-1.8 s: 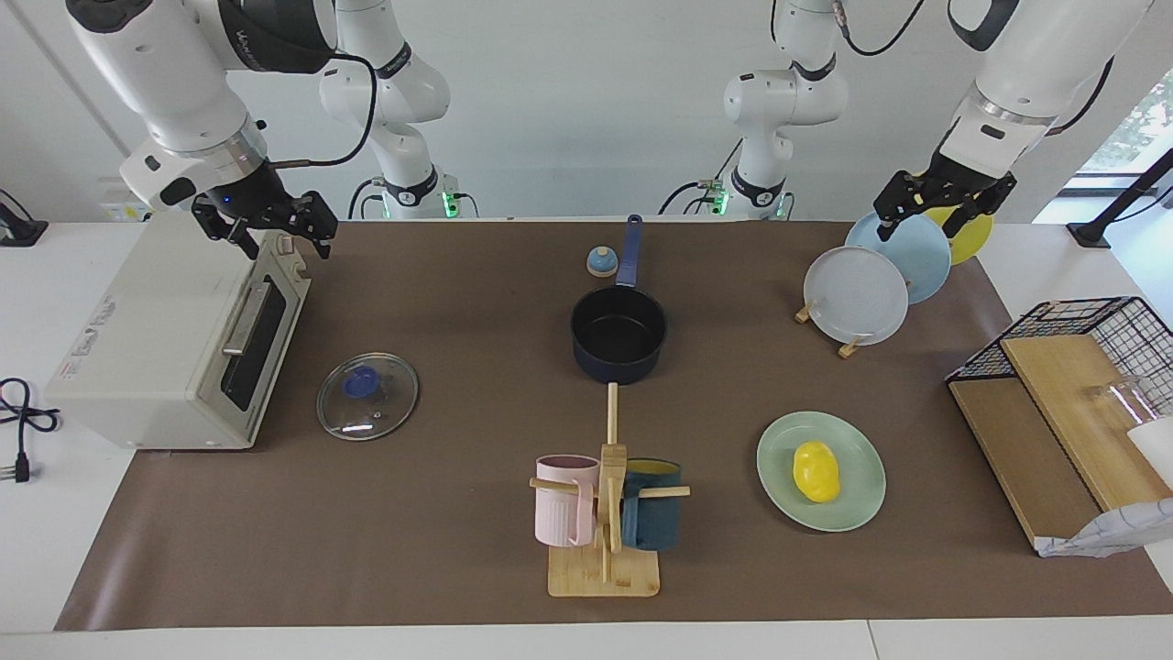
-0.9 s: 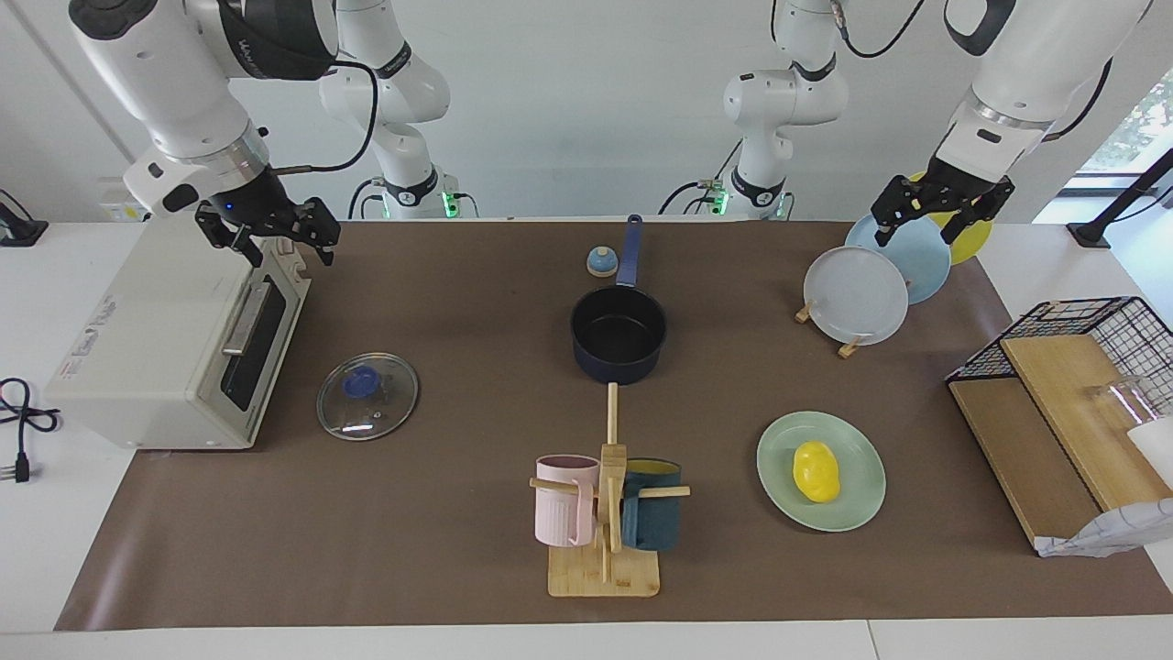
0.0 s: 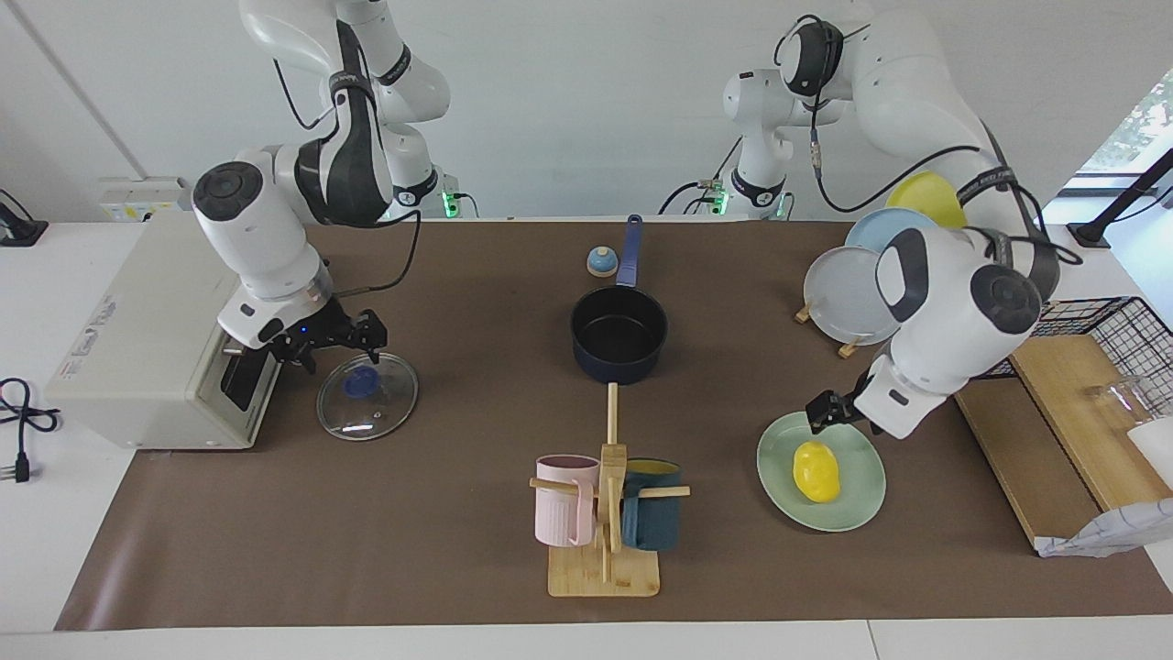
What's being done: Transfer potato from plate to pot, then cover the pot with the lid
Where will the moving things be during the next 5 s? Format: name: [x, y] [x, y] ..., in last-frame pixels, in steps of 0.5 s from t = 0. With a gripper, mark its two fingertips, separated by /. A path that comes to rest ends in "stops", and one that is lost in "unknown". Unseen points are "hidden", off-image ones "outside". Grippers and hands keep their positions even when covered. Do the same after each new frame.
yellow potato: [816, 471] [816, 471] [817, 469] [825, 446] [773, 385] [650, 298] [624, 314] [617, 321] stops
glass lid with blue knob: [367, 396] [367, 396] [366, 396] [364, 396] [371, 392] [404, 377] [447, 361] [463, 355] [483, 350] [490, 349] [504, 348]
robot's left gripper: [808, 453]/[862, 453] [798, 470]/[851, 469] [799, 470]/[846, 468] [800, 466]/[833, 465] [764, 348]/[800, 343] [623, 297]/[655, 293] [605, 322]/[635, 318] [600, 323]/[629, 321] [600, 323]/[629, 320] [593, 321]/[636, 318] [646, 310]/[697, 305]
robot's right gripper: [323, 384]/[379, 374] [339, 398]/[392, 386] [339, 397]/[391, 384] [337, 398]/[380, 385] [345, 395]/[380, 384] [399, 369]/[437, 359] [427, 354]/[466, 345] [458, 344]/[496, 337] [464, 341]/[502, 335] [470, 340]/[508, 334] [478, 340]/[516, 335]

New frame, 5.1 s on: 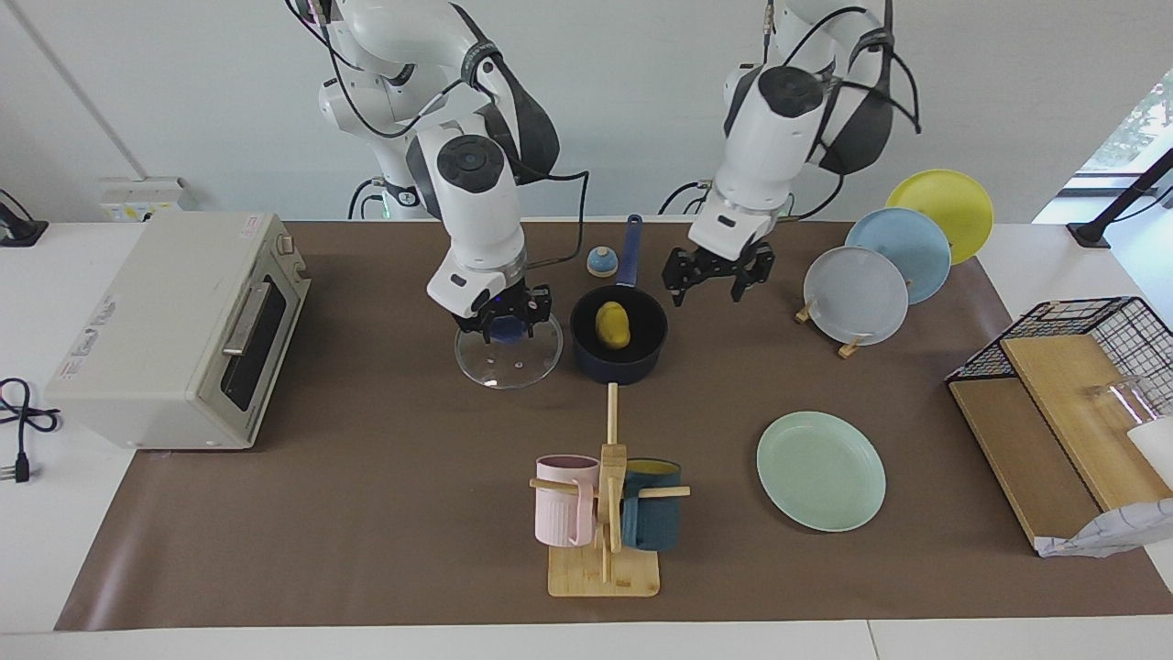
glass lid with blue knob: [508, 348] [583, 322] [613, 317] stops
robot's left gripper: [680, 303]/[733, 298] [835, 260]/[893, 260] [868, 229]/[929, 229] [860, 225]/[922, 226] [867, 227]/[931, 230] [877, 232]/[941, 231] stops
robot's right gripper: [490, 339]/[528, 334] [589, 303]/[625, 301] [595, 308]/[630, 306] [600, 311]/[634, 309] [604, 316]/[639, 313] [604, 319]/[638, 316] [603, 320]/[638, 317] [594, 321]/[645, 317] [510, 302]/[568, 302] [343, 250]/[410, 247] [302, 251]/[368, 252]

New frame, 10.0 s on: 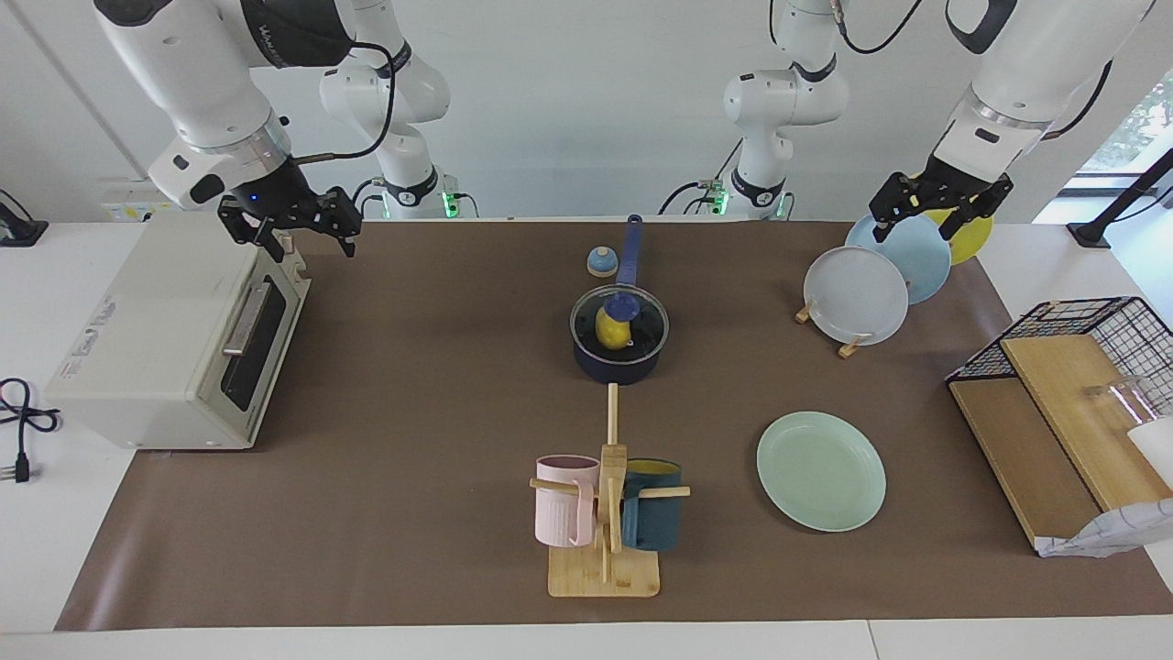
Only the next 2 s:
robot's right gripper: [284, 257]/[350, 252] [280, 259]/[345, 253] [249, 262]/[315, 260] [260, 259]/[328, 257] [267, 257]/[334, 254]

